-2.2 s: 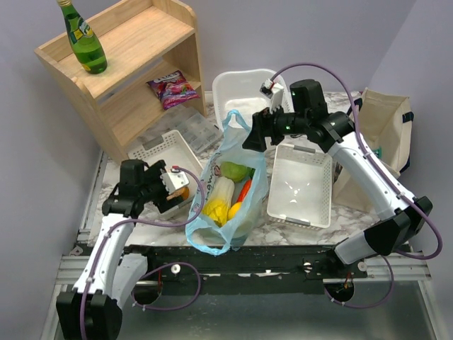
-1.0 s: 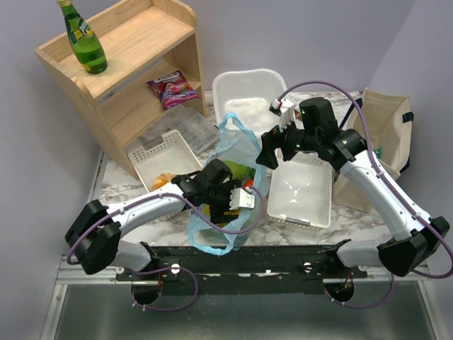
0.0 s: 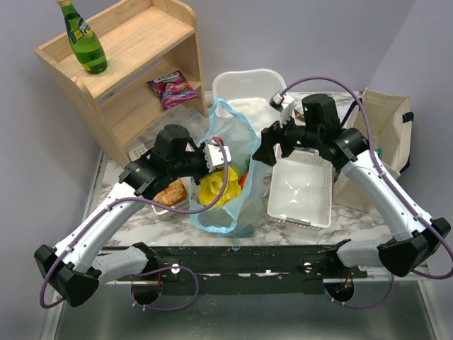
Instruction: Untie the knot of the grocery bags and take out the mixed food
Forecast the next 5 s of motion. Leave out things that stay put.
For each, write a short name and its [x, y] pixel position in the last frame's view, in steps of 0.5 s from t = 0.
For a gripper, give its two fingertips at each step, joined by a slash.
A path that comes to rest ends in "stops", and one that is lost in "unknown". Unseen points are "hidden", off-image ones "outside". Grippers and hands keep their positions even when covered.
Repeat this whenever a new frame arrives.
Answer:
light blue plastic grocery bag: [229, 172] [231, 173] [231, 174] [231, 174] [233, 187] stops
yellow and white napa cabbage: [220, 181] [224, 160] [243, 151] [247, 148] [234, 149] [201, 141] [199, 143] [196, 134] [211, 86] [237, 86] [240, 108]
round green cabbage: [234, 169] hidden hidden hidden [232, 177] [229, 178] stops
robot's left gripper: [224, 167]/[224, 168] [227, 146]/[228, 146] [246, 156]/[246, 157] [264, 141]/[264, 142] [230, 121]/[239, 149] [199, 134]/[208, 155] [191, 126]/[205, 147] [197, 139]/[198, 139] [206, 79]/[207, 80] [239, 77]/[247, 86] [209, 84]/[221, 103]
robot's right gripper: [253, 156]/[268, 140] [252, 141]/[270, 130] [251, 125]/[259, 131] [252, 131]/[254, 134] [283, 81]/[283, 81] [268, 100]/[276, 100] [264, 119]/[275, 115] [267, 122]/[279, 116] [267, 127]/[278, 122] [271, 128]/[284, 122] [262, 133]/[277, 123]

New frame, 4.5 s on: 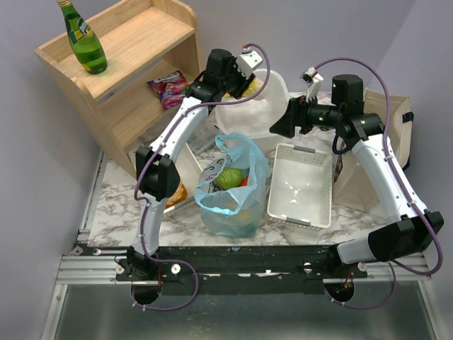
yellow and white napa cabbage: [237, 86] [240, 108] [241, 114] stops
round green cabbage: [229, 178] [229, 178] [232, 178] [231, 177] [230, 177] hidden hidden [239, 163] [240, 139] [250, 128] [270, 128]
yellow lemon: [242, 215] [242, 215] [238, 210] [234, 206] [234, 206] [235, 202] [234, 202] [234, 205] [234, 205] [233, 207] [231, 210]
robot's left gripper: [239, 78]/[247, 86] [209, 83]/[221, 101] [231, 211]/[227, 231] [216, 166]/[219, 185] [235, 170]/[232, 194] [233, 170]/[227, 192] [230, 180]/[229, 182] [236, 149]/[237, 154] [243, 92]/[250, 104] [222, 121]/[229, 144] [233, 200]/[230, 224]
robot's right gripper: [271, 128]/[284, 122] [263, 133]/[277, 123] [251, 155]/[256, 149] [265, 174]/[269, 168] [250, 165]/[263, 155] [260, 173]/[261, 173] [261, 173]/[261, 172] [260, 171]/[260, 171] [261, 172]/[262, 172] [262, 169]/[262, 169] [265, 178]/[265, 178]

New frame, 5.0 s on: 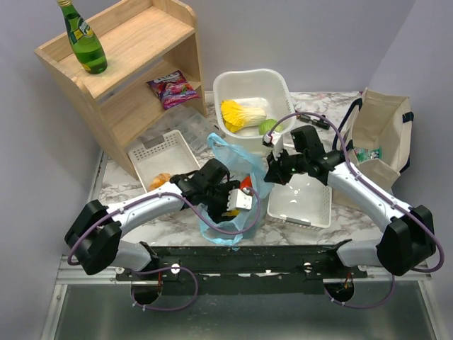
light blue plastic grocery bag: [235, 190] [236, 192] [235, 189] [234, 192] [234, 191] [228, 181] [229, 183] [232, 185] [233, 190] [235, 194] [235, 194]
yellow lemon: [231, 210] [236, 209] hidden [243, 156] [251, 165] [287, 195] [288, 188] [287, 175] [306, 172] stops
orange carrot with green leaves: [243, 187] [242, 187] [243, 186] [239, 187] [236, 189] hidden hidden [228, 193] hidden [236, 186] hidden
robot's left gripper: [233, 200]/[229, 223] [241, 189]/[239, 214] [235, 194]/[231, 212] [245, 156]/[246, 178] [253, 156]/[253, 179] [291, 187]/[283, 209] [296, 177]/[284, 202] [257, 158]/[257, 183] [236, 188]/[236, 206] [243, 207]/[237, 231] [234, 211]/[234, 212]
robot's right gripper: [265, 178]/[265, 178] [267, 181]/[267, 181] [267, 181]/[267, 181] [266, 180]/[267, 180] [265, 177]/[265, 177] [250, 160]/[250, 160] [250, 164]/[250, 163] [250, 166]/[251, 165] [257, 175]/[257, 175] stops

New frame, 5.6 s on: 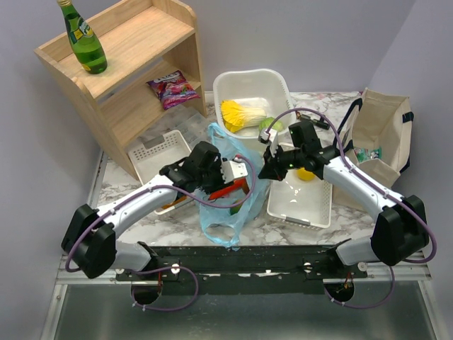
orange carrot with green leaves: [234, 187] [233, 187] [232, 187] [234, 187] [241, 187] [265, 141] [262, 60] [260, 103] [257, 118] stops
robot's left gripper: [220, 176]/[223, 186] [229, 188]/[236, 198] [225, 182]/[234, 189] [227, 186]/[232, 190] [217, 194]/[221, 200] [238, 155]/[241, 163] [244, 78]/[249, 82] [236, 92]/[254, 104] [223, 133]/[228, 149] [238, 186]/[241, 206] [245, 179]/[249, 197]
robot's right gripper: [259, 175]/[259, 175] [259, 175]/[260, 175] [259, 176]/[259, 175] [259, 176]/[259, 175] [257, 167]/[258, 166] [256, 166]/[257, 166] [258, 174]/[258, 173] [258, 173]/[258, 173] [257, 171]/[257, 170] [261, 175]/[261, 175] [263, 180]/[263, 179]

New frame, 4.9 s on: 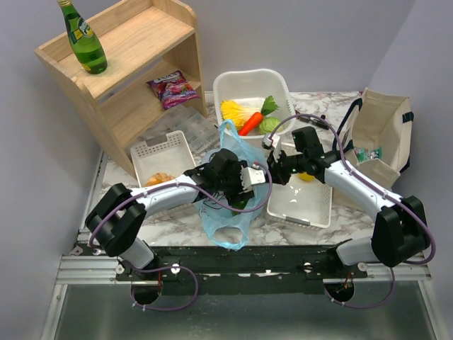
brown-capped mushroom: hidden hidden hidden hidden [229, 171] [263, 98] [254, 103] [249, 101] stops
robot's left gripper: [243, 180]/[246, 198] [246, 189]/[248, 202] [242, 189]/[242, 191] [212, 197]/[212, 198] [218, 173]/[219, 175] [252, 106]/[253, 107] [236, 86]/[252, 101] [224, 138]/[229, 158] [227, 197]/[231, 215] [241, 205]/[245, 222] [230, 189]/[235, 198]
robot's right gripper: [263, 180]/[263, 179] [262, 181]/[262, 180] [261, 179]/[261, 179] [260, 177]/[261, 177] [259, 176]/[259, 175] [258, 174]/[258, 173] [258, 174]/[258, 173] [256, 172]/[256, 171] [257, 172]/[257, 172] [259, 177]/[259, 177] [259, 177]/[259, 177]

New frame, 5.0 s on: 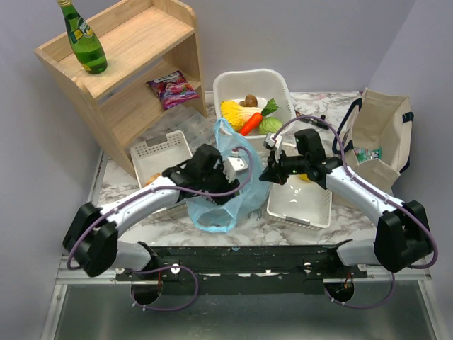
light blue plastic grocery bag: [228, 180] [225, 170] [218, 168] [221, 187] [218, 187] [219, 187] [218, 184] [224, 187] [228, 192] [232, 195] [235, 193]
green and yellow citrus fruit: hidden [214, 169] hidden [203, 154] [266, 187] hidden [315, 188] [314, 193] stops
robot's left gripper: [230, 190]/[235, 199] [209, 160]/[217, 170] [181, 142]/[194, 151] [199, 143]/[208, 155] [265, 176]/[263, 194] [289, 172]/[287, 193] [227, 149]/[233, 181] [202, 210]/[202, 219] [207, 179]/[209, 187] [201, 168]/[217, 186] [222, 177]/[222, 178]
robot's right gripper: [259, 177]/[259, 177] [260, 177]/[260, 177] [263, 178]/[263, 178] [262, 175]/[262, 174] [256, 171]/[256, 170] [255, 169]/[255, 169] [252, 157]/[252, 157] [253, 153]/[253, 153] [262, 162]/[262, 162] [265, 160]/[265, 160] [268, 165]/[268, 164]

